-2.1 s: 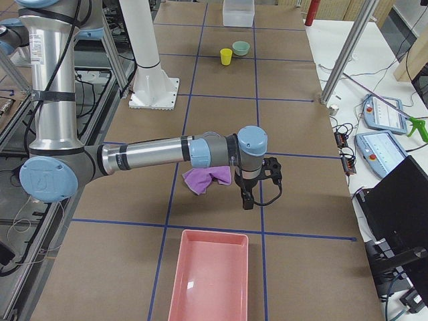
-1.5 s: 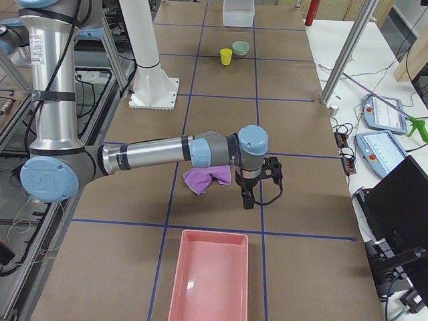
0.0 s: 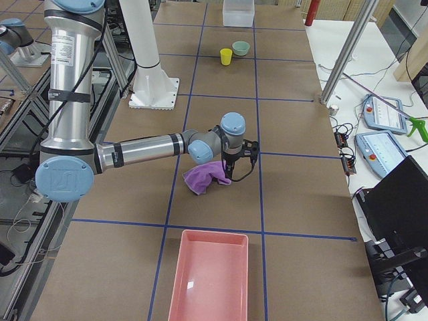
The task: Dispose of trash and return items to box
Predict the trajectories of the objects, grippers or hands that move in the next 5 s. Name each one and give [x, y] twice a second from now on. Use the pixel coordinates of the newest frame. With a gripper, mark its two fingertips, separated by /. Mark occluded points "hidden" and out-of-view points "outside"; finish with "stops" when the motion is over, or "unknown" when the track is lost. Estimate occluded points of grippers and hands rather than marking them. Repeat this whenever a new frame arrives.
purple cloth: [206, 177] [206, 177] [206, 178] [212, 182] [217, 191] [226, 217] [220, 251] [215, 270] [209, 281] stops
yellow cup: [226, 57] [226, 57] [226, 57] [226, 57] [226, 57] [226, 57] [226, 57] [226, 57] [226, 57] [226, 57] [230, 47]
robot's left gripper: outside outside outside/[237, 0] [238, 3]/[238, 9] [236, 12]/[237, 18] [235, 21]/[236, 27] [231, 33]/[232, 40] [225, 43]/[226, 50] [223, 48]/[224, 55] [224, 51]/[224, 55] [223, 49]/[223, 50]
robot's right gripper: [232, 159]/[230, 177] [221, 160]/[219, 177] [213, 169]/[212, 181] [212, 177]/[211, 178] [222, 180]/[222, 180] [228, 204]/[228, 205] [224, 235]/[224, 236] [211, 266]/[211, 267] [208, 262]/[210, 279] [213, 254]/[218, 284] [230, 226]/[236, 253]

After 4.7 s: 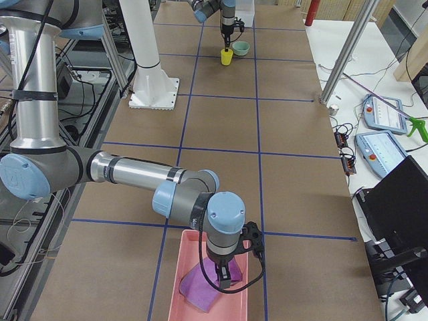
yellow cup: [226, 57] [232, 42] [241, 22] [245, 11] [243, 9] [241, 8] [240, 8] [239, 10] [239, 11] hidden hidden
robot's left gripper: [223, 53]/[224, 53] [226, 44]/[226, 44] [237, 17]/[237, 17] outside outside [238, 2]/[238, 2] [237, 3]/[237, 3] outside/[239, 3] [245, 2]/[244, 7] [240, 30]/[239, 35] [235, 42]/[235, 48]
robot's right gripper: [216, 251]/[222, 281] [236, 209]/[241, 234] [239, 170]/[241, 190] [237, 155]/[239, 174] [236, 153]/[238, 172] [235, 153]/[237, 172] stops

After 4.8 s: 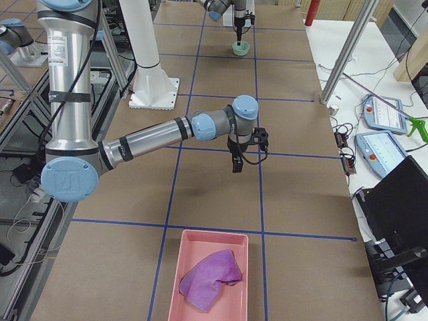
light green bowl: [241, 48] [240, 45] [240, 41] [240, 29] [239, 13] [238, 3] [237, 1] hidden hidden hidden hidden
robot's left gripper: [236, 40]/[236, 46] [235, 45]/[235, 47] [236, 41]/[236, 41] [240, 17]/[240, 17] [238, 2]/[238, 2] outside outside stops

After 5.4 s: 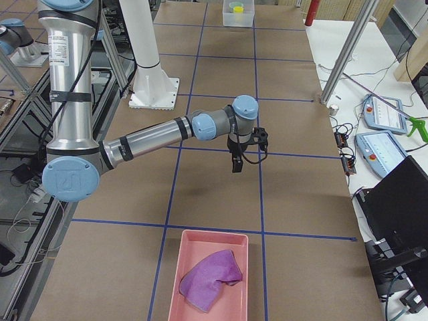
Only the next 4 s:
robot's left gripper: outside outside outside [236, 1]/[235, 7] [234, 1]/[232, 7] outside/[229, 6] stops
robot's right gripper: [232, 154]/[235, 172] [234, 154]/[236, 173] [237, 161]/[239, 181] [231, 172]/[233, 192] stops

